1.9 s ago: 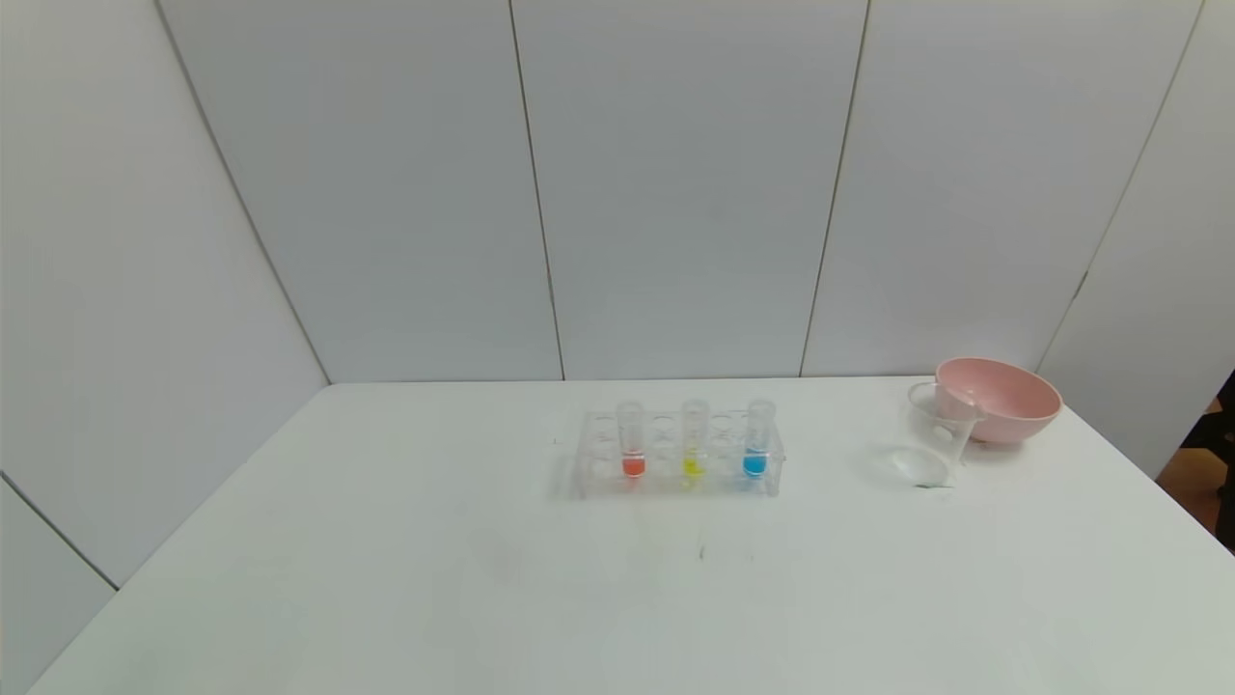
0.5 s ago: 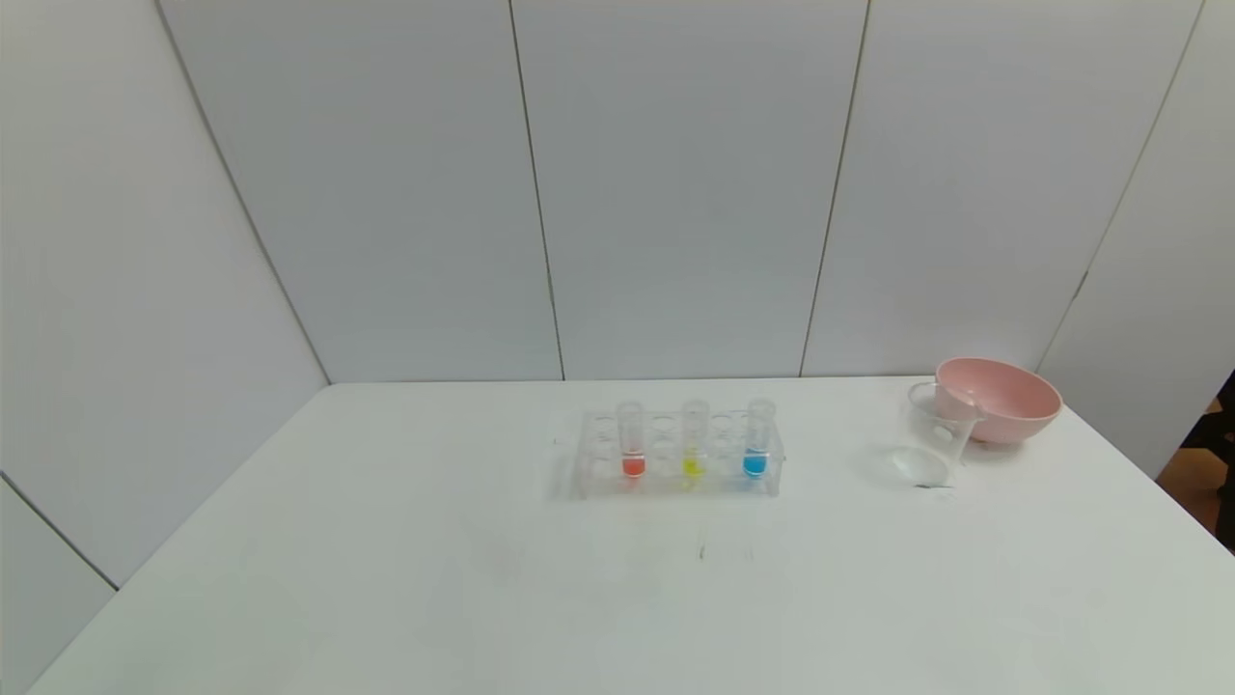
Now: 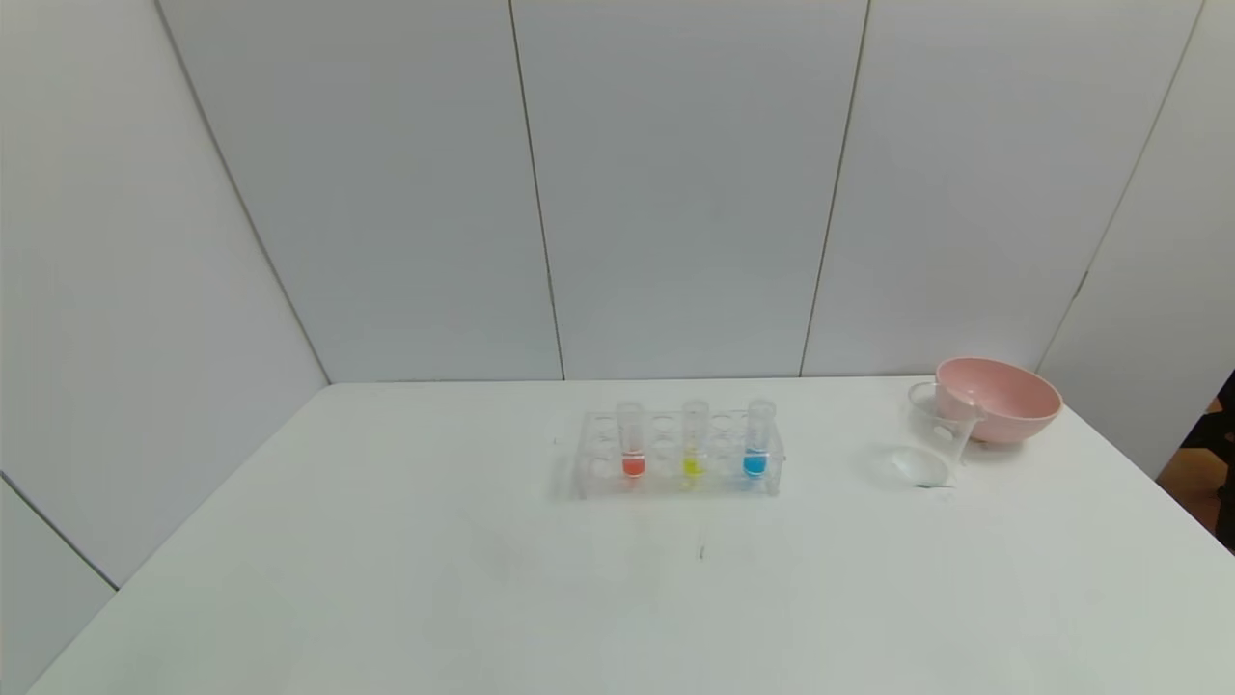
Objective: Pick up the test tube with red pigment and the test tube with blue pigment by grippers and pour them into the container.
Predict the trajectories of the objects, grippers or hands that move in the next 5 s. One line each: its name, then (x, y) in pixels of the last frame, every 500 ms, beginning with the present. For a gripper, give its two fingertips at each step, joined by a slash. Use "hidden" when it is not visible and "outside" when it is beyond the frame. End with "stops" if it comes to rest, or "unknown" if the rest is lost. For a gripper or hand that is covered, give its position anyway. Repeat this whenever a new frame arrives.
robot's right gripper: outside outside (1150, 511)/outside (965, 477)/(1084, 457) (767, 477)/(883, 461) (592, 479)/(707, 463) (535, 478)/(642, 458) (569, 428)/(663, 420) (577, 426)/(664, 420) (588, 413)/(670, 408) (590, 416)/(670, 411)

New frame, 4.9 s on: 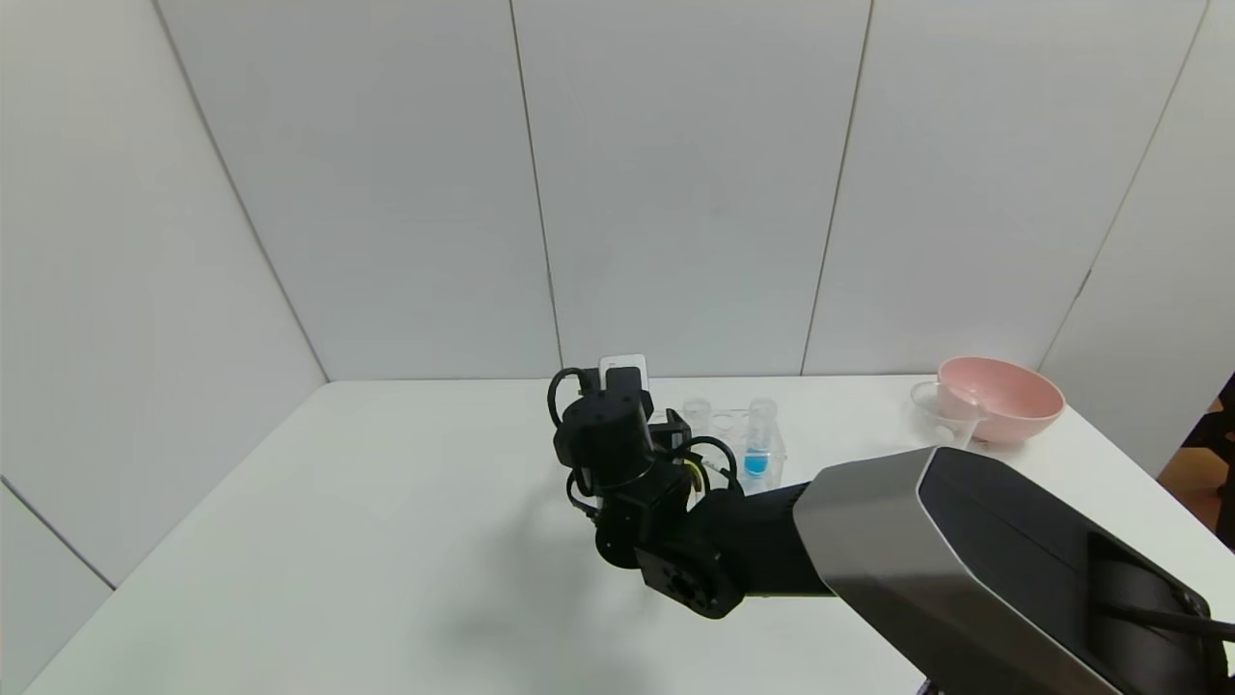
test tube with red pigment: hidden hidden hidden hidden hidden hidden hidden hidden (1030, 383) (1067, 357) (1048, 355)
robot's right gripper: (589, 415)/(670, 410) (605, 415)/(655, 412) (620, 414)/(641, 412) (619, 404)/(641, 403) (621, 334)/(645, 333) (621, 318)/(646, 317) (644, 370)/(670, 363) (879, 373)/(901, 361) (1036, 344)/(1059, 336) (1055, 334)/(1077, 325) (1016, 336)/(1034, 322)

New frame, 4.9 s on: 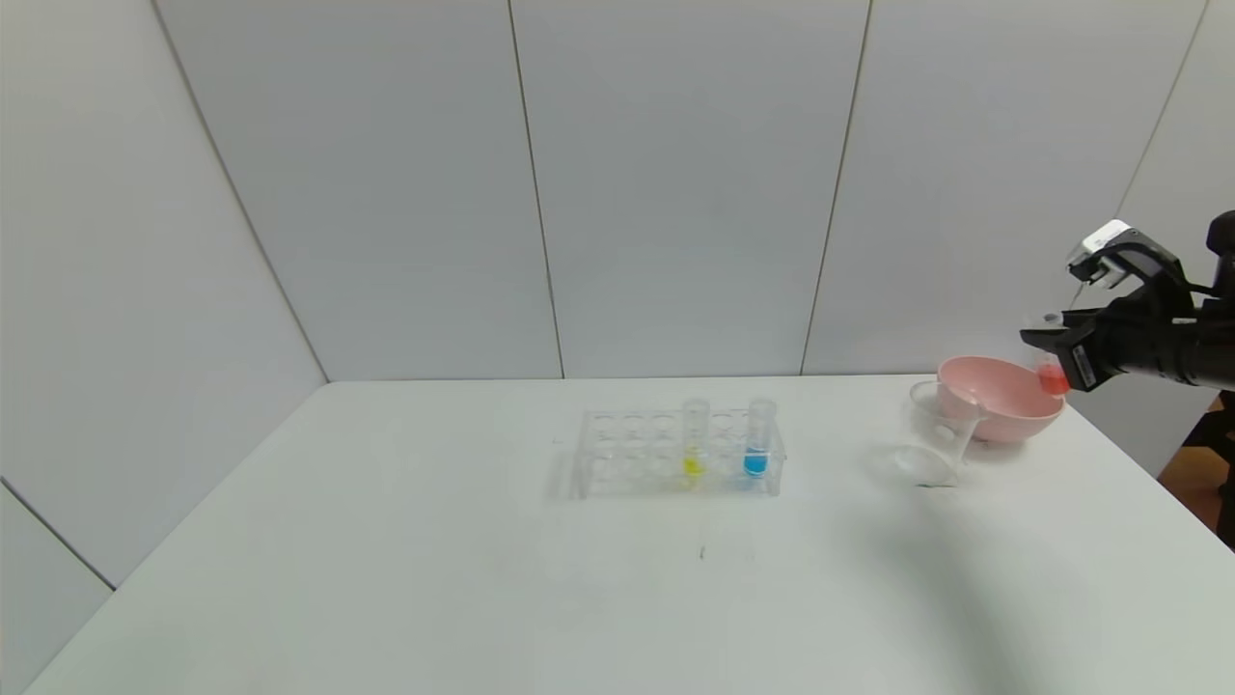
test tube with red pigment: (1050, 353) (1042, 359) (1040, 368) (1050, 381) (1052, 377) (1046, 372) (1038, 372) (1031, 374) (1024, 375) stops
robot's right gripper: (1027, 333)/(1045, 321) (1000, 347)/(1013, 330) (1009, 368)/(1017, 348) (1026, 378)/(1030, 357) (1018, 376)/(1020, 355) (1020, 374)/(1020, 353) (1006, 378)/(1005, 357) (1001, 381)/(1000, 360) stops

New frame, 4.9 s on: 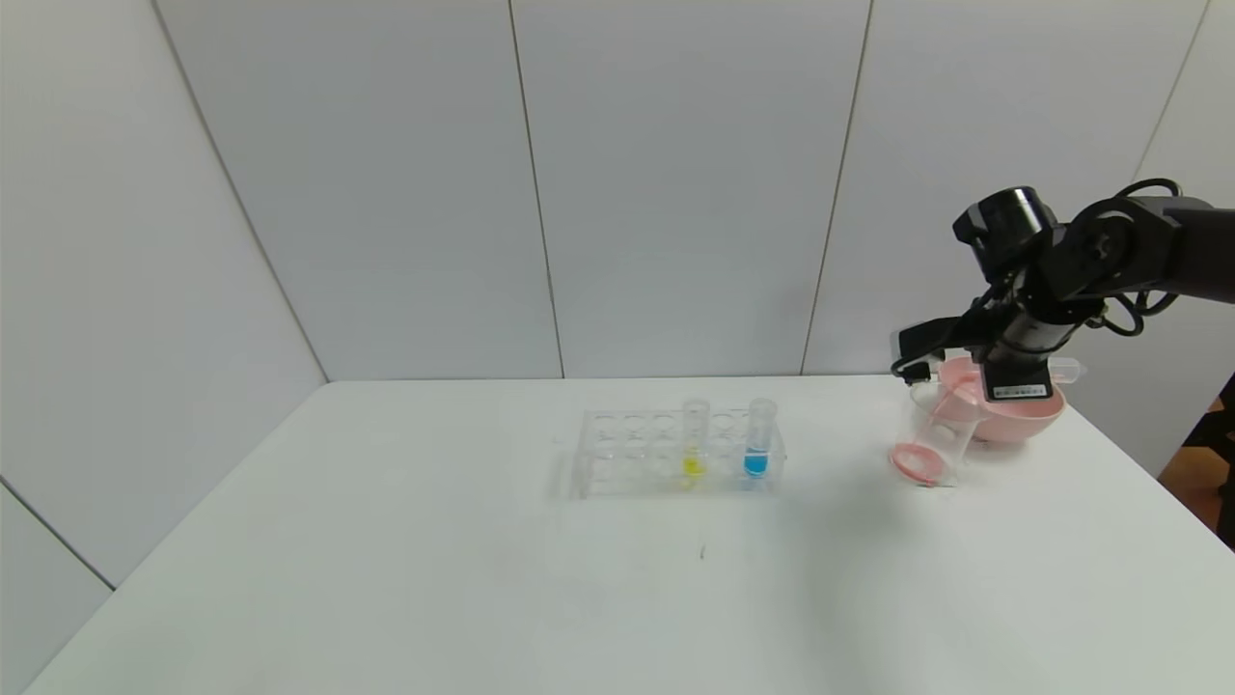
test tube with red pigment: (1019, 369) (1025, 368) (1031, 367) (1034, 364) (1003, 347) (970, 313) (1016, 324) (1061, 335) (1077, 346) (1049, 355) (1029, 367)
robot's right gripper: (991, 381)/(987, 361) (1002, 381)/(998, 360) (1001, 381)/(997, 360) (1009, 380)/(1005, 359) (980, 364)/(978, 344) (943, 282)/(959, 270) (1009, 236)/(1030, 233) (1081, 275)/(1102, 274) (1080, 317)/(1100, 318) (1047, 328)/(1066, 329) (1036, 329)/(1054, 329)

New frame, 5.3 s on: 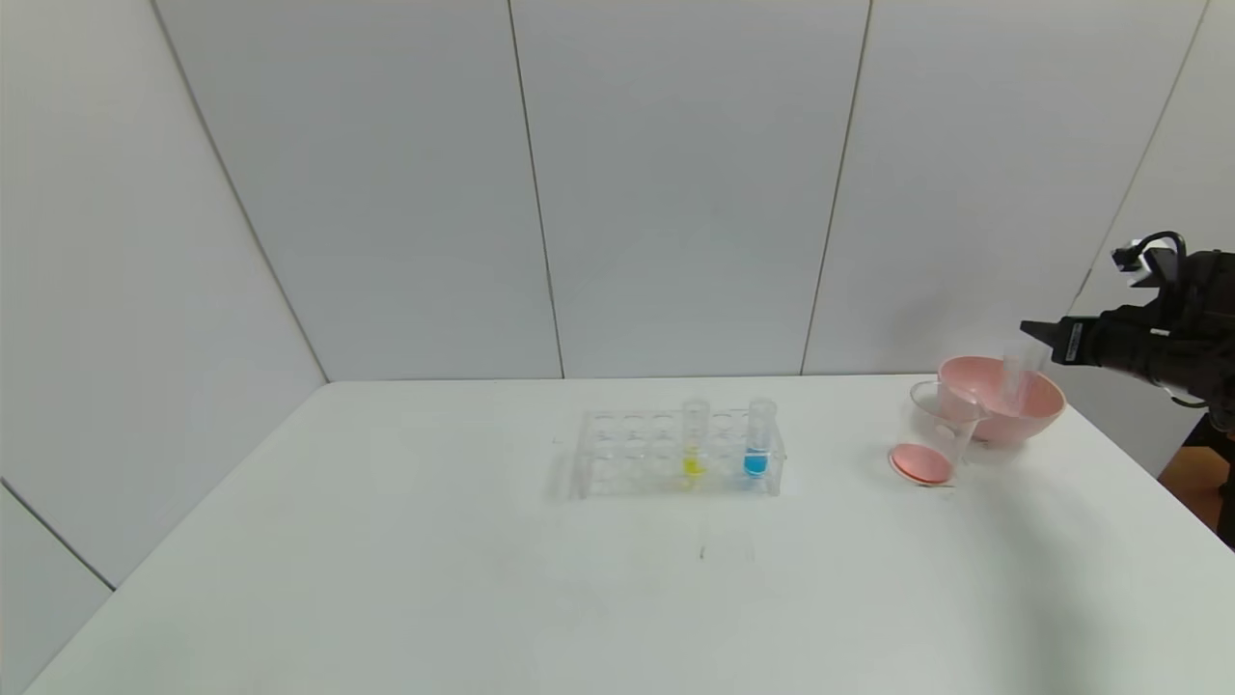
test tube with red pigment: (1017, 376) (1000, 382) (984, 388) (971, 392) stops
robot's right gripper: (1026, 325)/(1062, 326) (1019, 319)/(1077, 320) (1025, 356)/(1096, 361) (941, 398)/(1037, 404) (769, 445)/(874, 446) (665, 457)/(762, 450) (680, 455)/(773, 450) (719, 446)/(807, 444) (719, 429)/(802, 429) (717, 423)/(798, 422) (733, 424)/(782, 424)

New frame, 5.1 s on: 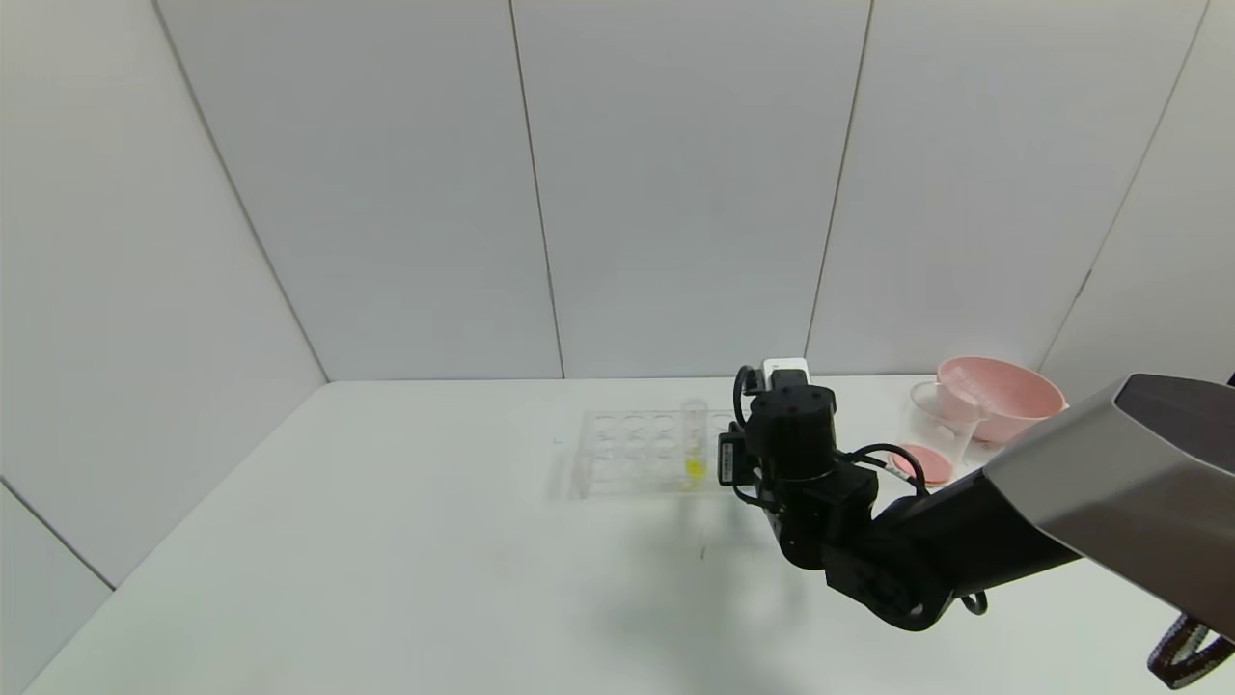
test tube with blue pigment: hidden hidden hidden hidden hidden (886, 432) (1030, 448) (1092, 428) (1060, 407) (1041, 401) (1025, 398)
robot's right gripper: (738, 424)/(777, 424) (749, 420)/(770, 420) (750, 396)/(772, 395) (761, 360)/(784, 359) (766, 363)/(790, 361) (853, 410)/(873, 402) (1048, 459)/(1062, 444) (1102, 418)/(1115, 400) (1040, 396)/(1049, 379) (1035, 387)/(1043, 370) (1009, 394)/(1014, 376)

